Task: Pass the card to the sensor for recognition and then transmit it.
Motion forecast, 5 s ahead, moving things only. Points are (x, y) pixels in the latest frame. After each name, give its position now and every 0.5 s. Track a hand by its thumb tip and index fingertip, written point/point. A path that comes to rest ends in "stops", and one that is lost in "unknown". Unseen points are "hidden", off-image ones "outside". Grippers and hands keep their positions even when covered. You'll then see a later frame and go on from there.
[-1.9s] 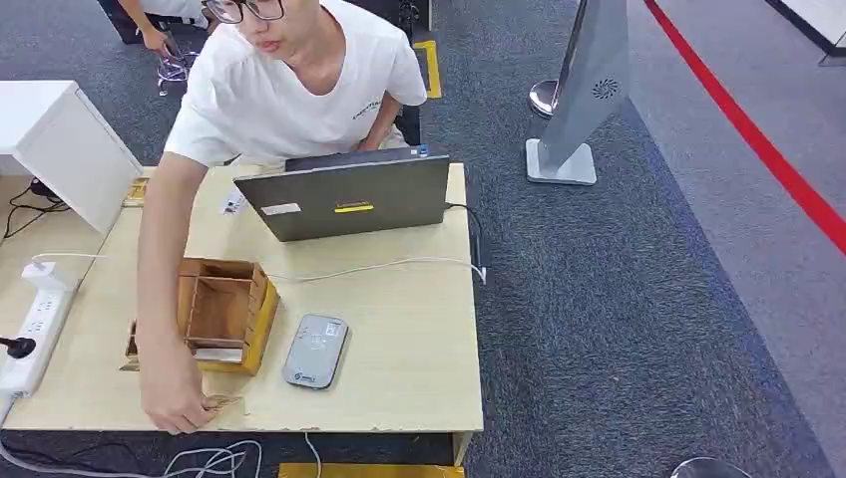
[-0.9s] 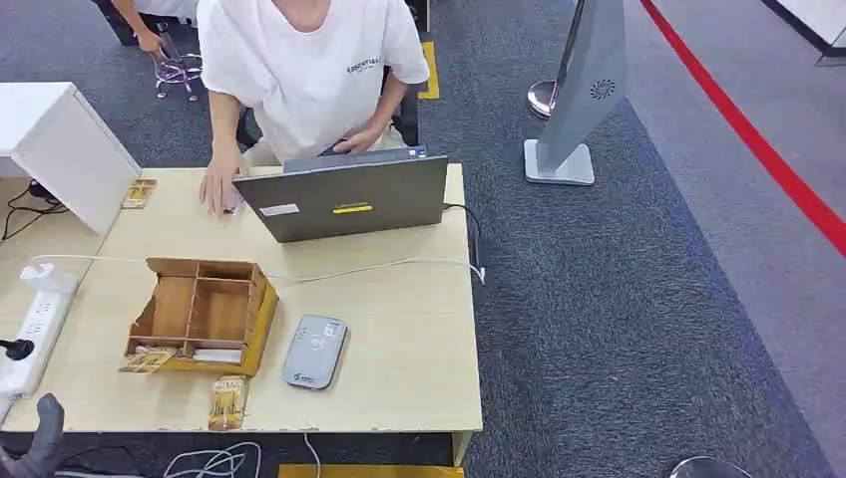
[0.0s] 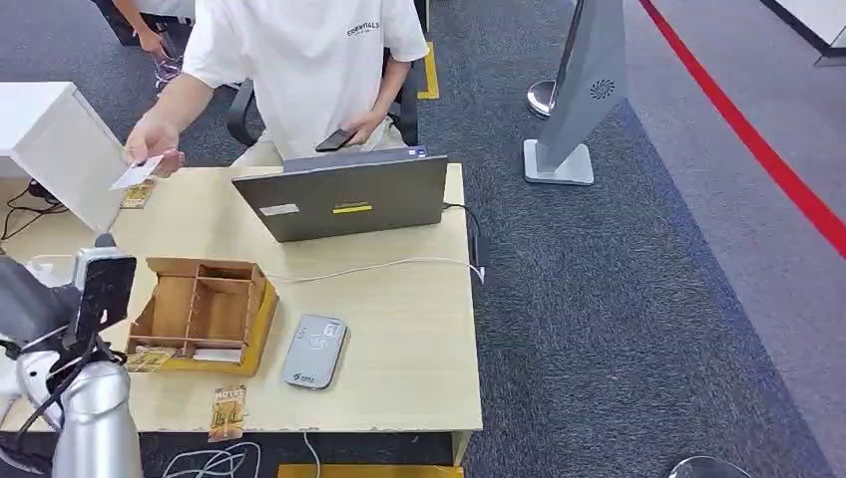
white ID card: (136, 173) (103, 172) (97, 159) (97, 144) (98, 129) (162, 165) (242, 215) (279, 260) (306, 304) (324, 339) (304, 336)
black smartphone: (336, 140) (339, 140) (337, 140) (333, 139) (329, 139) (328, 139) (329, 139) (329, 139) (329, 139) (327, 140) (314, 144)
robot hand: (104, 239)/(20, 231) (108, 187)/(3, 118) (107, 166)/(20, 102) (106, 152)/(45, 111) (105, 138)/(70, 120) (167, 172)/(139, 161) (245, 219)/(219, 211) (283, 261)/(261, 251) (312, 302)/(293, 290) (330, 335)/(314, 321) (310, 334)/(294, 320)
human hand on the left: (137, 161)/(153, 172) (101, 158)/(122, 165) outside outside outside outside outside outside outside (262, 26)/(271, 30) (231, 138)/(228, 145)
human hand on the right: (342, 131)/(346, 144) (347, 129)/(351, 144) (344, 128)/(348, 144) (340, 128)/(343, 144) (335, 128)/(338, 144) (335, 128)/(338, 144) (336, 128)/(338, 144) (337, 128)/(340, 144) (338, 128)/(341, 144) (336, 130)/(340, 145) (322, 138)/(328, 150)

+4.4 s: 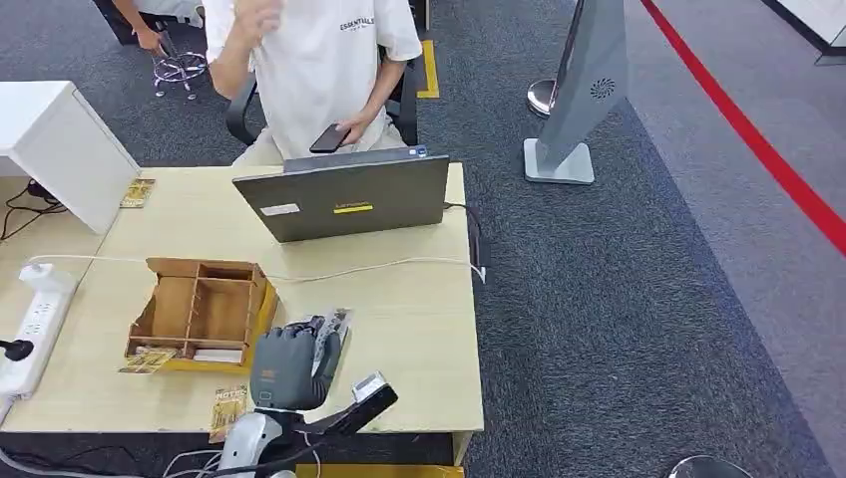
white ID card: (328, 339) (308, 337) (299, 340) (301, 351) (283, 316) (264, 282) (246, 247) (206, 167) (172, 87) (175, 112) (211, 206)
black smartphone: (329, 139) (316, 143) stops
robot hand: (334, 335)/(319, 321) (314, 335)/(298, 320) (304, 340)/(289, 326) (305, 353)/(292, 339) (287, 318)/(270, 305) (268, 284)/(248, 270) (250, 250)/(226, 235) (209, 171)/(185, 154) (177, 99)/(155, 74) (178, 99)/(151, 49) (207, 142)/(167, 44)
human hand on the left: (268, 4)/(280, 7) (237, 116)/(236, 122) (221, 176)/(213, 184) outside outside outside (234, 194)/(223, 198) (209, 132)/(195, 137) (195, 84)/(168, 71) (184, 115)/(174, 102) (216, 200)/(212, 197)
human hand on the right: (338, 128)/(342, 144) (325, 137)/(330, 149) (318, 138)/(323, 150) (320, 132)/(322, 145) (321, 134)/(324, 146) (323, 136)/(326, 147) stops

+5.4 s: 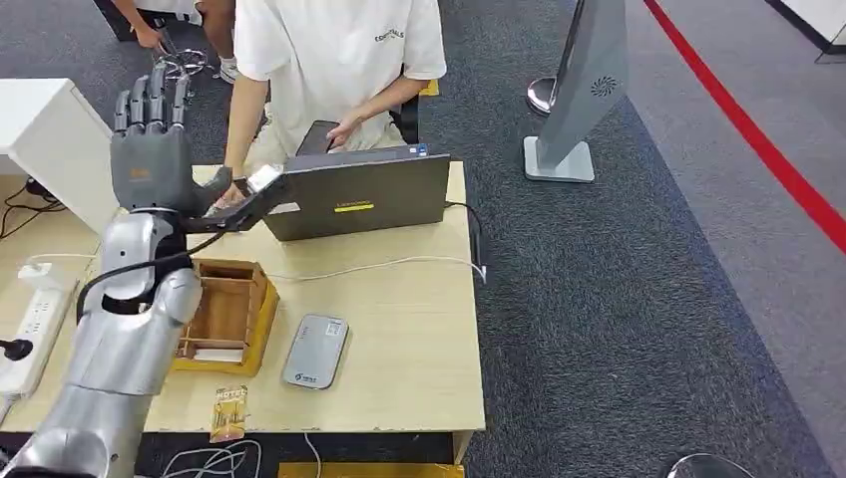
robot hand: (226, 172)/(184, 73) (225, 277)/(182, 201) (237, 359)/(195, 287) (239, 396)/(198, 324) (227, 409)/(185, 339) (209, 412)/(174, 345) (191, 413)/(169, 350) (144, 420)/(125, 358) (128, 424)/(106, 361) (123, 424)/(99, 360) (104, 415)/(81, 349)
human hand on the left: (229, 205)/(223, 210) (241, 209)/(237, 217) (247, 213)/(243, 220) stops

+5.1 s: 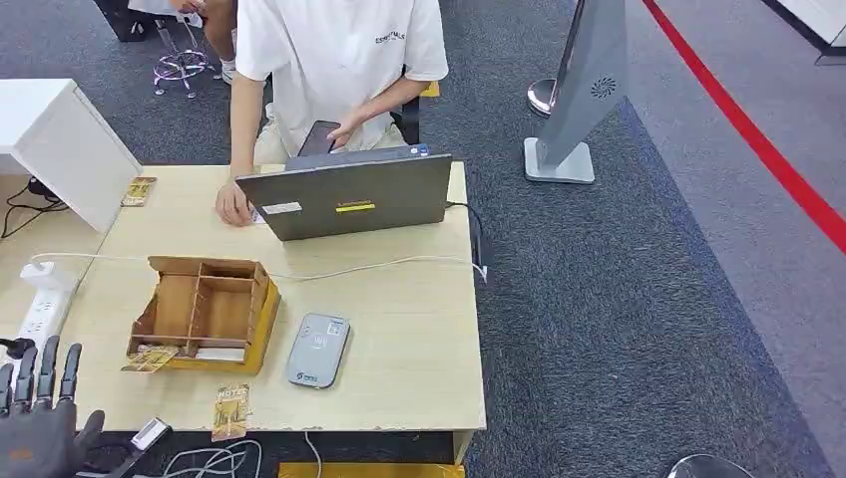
gold hotel card: (148, 358) (148, 358) (148, 358) (148, 358) (148, 358) (152, 353) (157, 347) (155, 347) (161, 310) (215, 260) (190, 172)
robot hand: (99, 413)/(77, 346) (109, 401)/(85, 335) (119, 390)/(93, 325) (129, 382)/(104, 315) (139, 375)/(115, 304) (139, 367)/(122, 322) (135, 359)/(127, 346) (131, 358)/(123, 345) (140, 326)/(133, 316) (185, 283)/(180, 269) (158, 196)/(152, 181)
human hand on the left: (249, 215)/(243, 224) (249, 215)/(243, 224) (249, 215)/(243, 224) (248, 215)/(243, 224) (247, 215)/(242, 224) (247, 215)/(242, 224) (247, 215)/(242, 224) (249, 215)/(243, 224) (250, 215)/(245, 224) (227, 198)/(221, 219) (130, 96)/(152, 160)

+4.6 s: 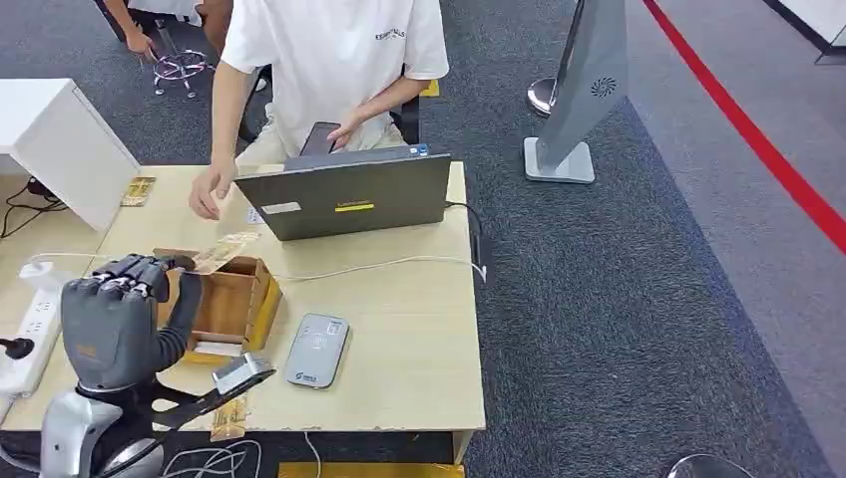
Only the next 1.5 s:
gold hotel card: (223, 252) (182, 152) (104, 111) (151, 175)
robot hand: (190, 276)/(186, 261) (150, 176)/(143, 161) (85, 123)/(75, 105) (88, 145)/(57, 91)
human hand on the left: (222, 194)/(215, 218) (106, 72)/(136, 145) (97, 91)/(100, 116) (158, 177)/(166, 187)

